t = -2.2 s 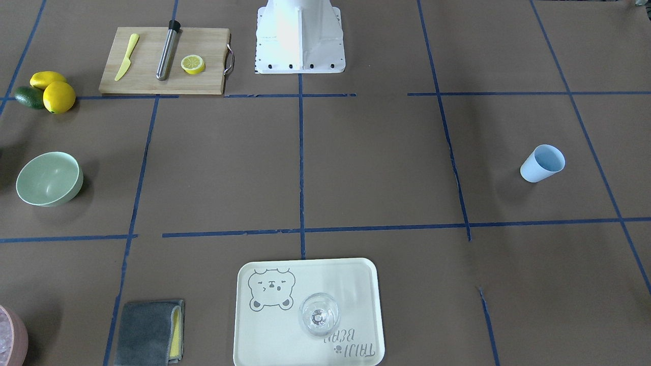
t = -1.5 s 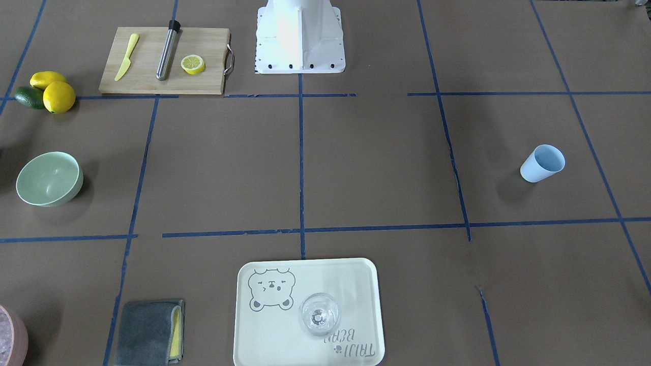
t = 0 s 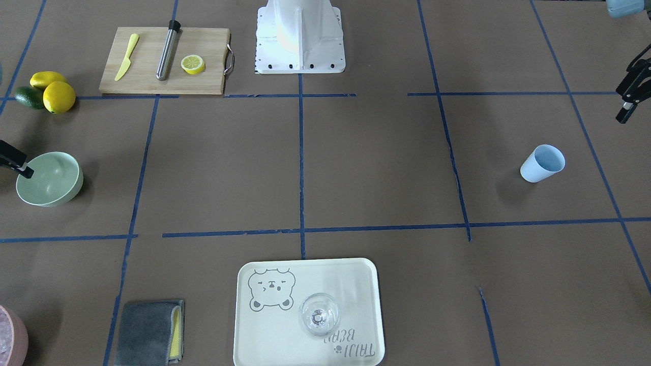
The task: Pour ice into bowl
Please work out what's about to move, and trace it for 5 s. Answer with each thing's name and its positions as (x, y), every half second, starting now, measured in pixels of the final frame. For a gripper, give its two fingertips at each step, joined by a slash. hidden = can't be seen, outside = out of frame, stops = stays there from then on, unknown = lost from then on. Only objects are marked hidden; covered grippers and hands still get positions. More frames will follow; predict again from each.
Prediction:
pale green bowl: (50, 179) (51, 177) (53, 175) (67, 174) (104, 173) (141, 172) (181, 168) (225, 159) (270, 150) (293, 145) (297, 144)
robot's left gripper: outside/(623, 122) (649, 129)/(601, 122) (647, 129)/(599, 122) (635, 132)/(587, 126) (603, 131)/(560, 125) (585, 119)/(547, 114) (571, 124)/(537, 122) (556, 129)/(526, 129) (553, 140)/(523, 141) (556, 153)/(526, 156) (553, 160)/(523, 163)
robot's right gripper: (29, 177)/outside (43, 175)/(10, 179) (41, 180)/(29, 181) (40, 177)/(38, 178) (54, 175)/(53, 175) (95, 176)/(93, 176) (182, 169)/(180, 169) (233, 157)/(230, 157) (258, 150)/(256, 149) (269, 145)/(267, 145) (275, 143)/(273, 143)

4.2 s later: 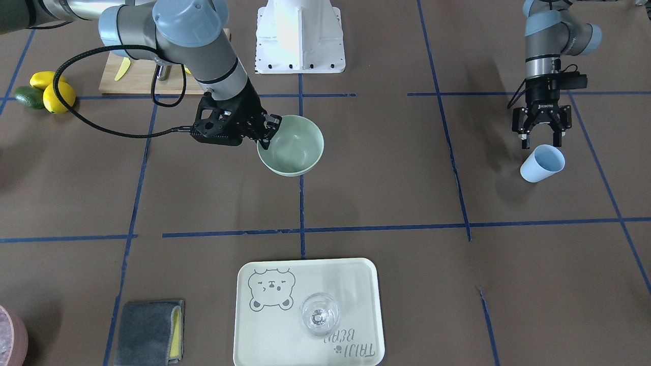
pale green bowl: (291, 145) (295, 145) (299, 144) (302, 143) (303, 143) (304, 142) (332, 147) (362, 153) (371, 159) stops
light blue cup: (542, 164) (542, 164) (542, 164) (542, 164) (543, 165) (543, 166) (550, 168) (556, 169) (555, 167) (521, 163) (479, 159)
clear ice cubes: hidden hidden hidden hidden hidden hidden hidden hidden (551, 170) (519, 166) (478, 160)
robot's left gripper: (557, 147)/(527, 149) (554, 158)/(524, 161) (555, 161)/(525, 164) (560, 163)/(530, 167) (560, 169)/(530, 173) (557, 173)/(530, 178) (562, 180)/(535, 183) (574, 180)/(544, 183) (572, 178)/(539, 181) (562, 175)/(528, 179) (514, 172)/(481, 174)
robot's right gripper: (266, 146)/(264, 146) (271, 144)/(269, 144) (277, 144)/(275, 144) (278, 144)/(276, 144) (279, 144)/(277, 143) (279, 143)/(277, 143) (300, 146)/(298, 146) (339, 152)/(337, 152) (357, 156)/(346, 156) (365, 148)/(330, 147) (313, 146)/(277, 143)

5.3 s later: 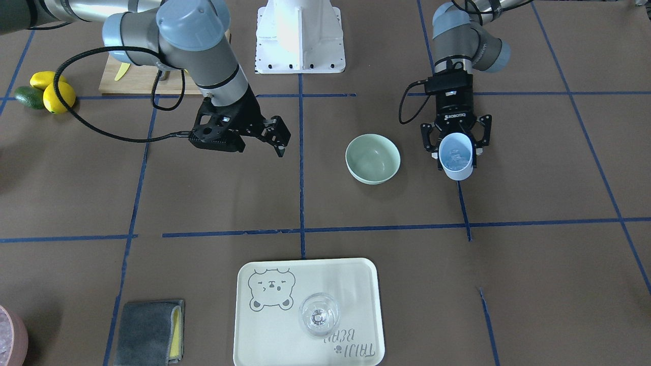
light blue cup: (457, 157) (442, 149) (428, 142) (421, 139) (415, 136) (409, 133) (409, 132) (406, 125) (408, 123) (412, 122) (417, 121)
clear ice cubes: (457, 158) hidden hidden hidden hidden (371, 161) stops
robot's left gripper: (476, 169)/(446, 171) (445, 156)/(420, 162) (435, 147)/(420, 156) (421, 140)/(416, 149) (413, 136)/(416, 146) (405, 138)/(413, 147) (404, 137)/(413, 146) (404, 129)/(409, 140) (401, 127)/(402, 139) (407, 127)/(404, 138) (422, 127)/(416, 137)
robot's right gripper: (283, 153)/(247, 149) (240, 156)/(203, 155) (233, 156)/(196, 155) (233, 156)/(195, 156) (232, 157)/(195, 156) (232, 157)/(195, 156) (233, 156)/(196, 155) stops

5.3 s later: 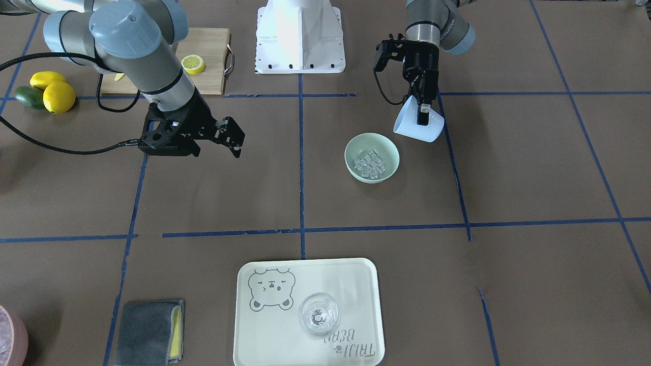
pale green bowl: (372, 158) (372, 158) (372, 158) (372, 158) (372, 158) (372, 158) (372, 158) (373, 158) (375, 158) (369, 157) (338, 156)
light blue cup: (419, 120) (427, 122) (434, 123) (445, 126) (487, 133) (514, 143) (540, 153) (558, 161) (558, 163) (556, 165) (550, 164)
clear ice cubes: (369, 164) (369, 164) (369, 164) (369, 164) (369, 164) (369, 164) (369, 164) (370, 164) (372, 164) (367, 163) (337, 162)
robot's left gripper: (422, 127)/(411, 135) (420, 131)/(402, 134) (426, 134)/(401, 133) (457, 138)/(430, 137) (499, 145)/(471, 145) (554, 160)/(525, 163) (572, 169)/(543, 173) (573, 170)/(545, 175) (573, 170)/(545, 175) (572, 174)/(546, 179) (572, 174)/(549, 181)
robot's right gripper: (238, 155)/(201, 154) (238, 155)/(200, 154) (238, 155)/(201, 154) (249, 151)/(212, 151) (275, 151)/(239, 151) (313, 151)/(277, 150) (347, 151)/(312, 149) (360, 162)/(329, 160) (354, 163)/(342, 163) (352, 160)/(350, 160) (330, 160)/(328, 160)

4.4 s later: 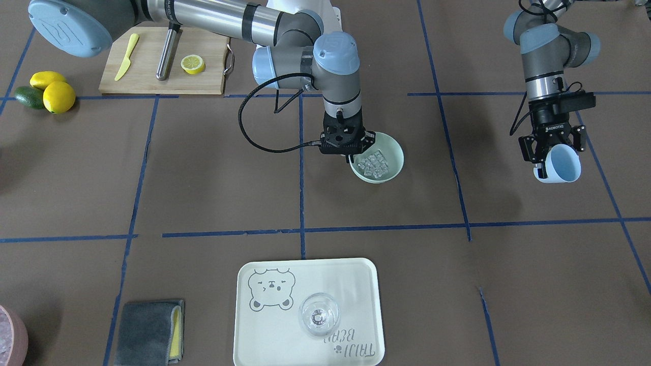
pale green bowl: (376, 158) (345, 156) (314, 154) (281, 153) (247, 152) (203, 152) (152, 154) (106, 155) (72, 156) (55, 159) (52, 163)
light blue cup: (557, 165) (551, 164) (545, 163) (540, 162) (536, 160) stops
clear ice cubes: (373, 164) (344, 163) (314, 161) (283, 160) (251, 159) (209, 159) (161, 160) (117, 161) (84, 162) (67, 164) (64, 167)
robot's left gripper: (572, 173)/(546, 178) (574, 175)/(551, 181) (557, 171)/(535, 176) (549, 169)/(527, 174) (553, 163)/(522, 171) (563, 148)/(528, 155) (596, 145)/(552, 151) (625, 148)/(575, 153) (632, 150)/(581, 154) (631, 150)/(580, 154) outside/(601, 150)
robot's right gripper: (351, 161)/(349, 161) (340, 161)/(338, 161) (284, 158)/(282, 158) (242, 162)/(240, 162) (214, 159)/(212, 160) (185, 158)/(183, 159) (122, 157)/(120, 157) (71, 164)/(69, 164) (40, 161)/(38, 161) (36, 164)/(31, 165) (23, 159)/outside

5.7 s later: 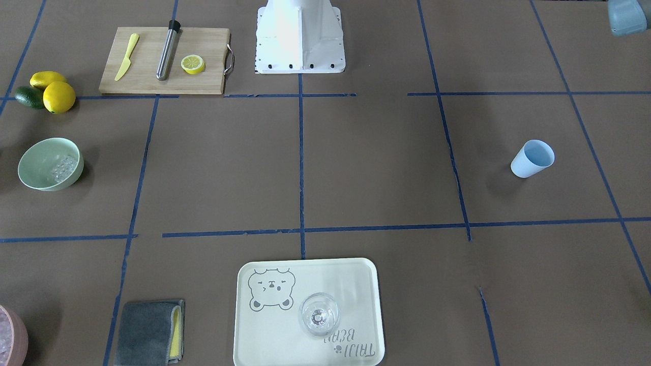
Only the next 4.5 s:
robot's left gripper: outside outside outside/(644, 121) outside outside stops

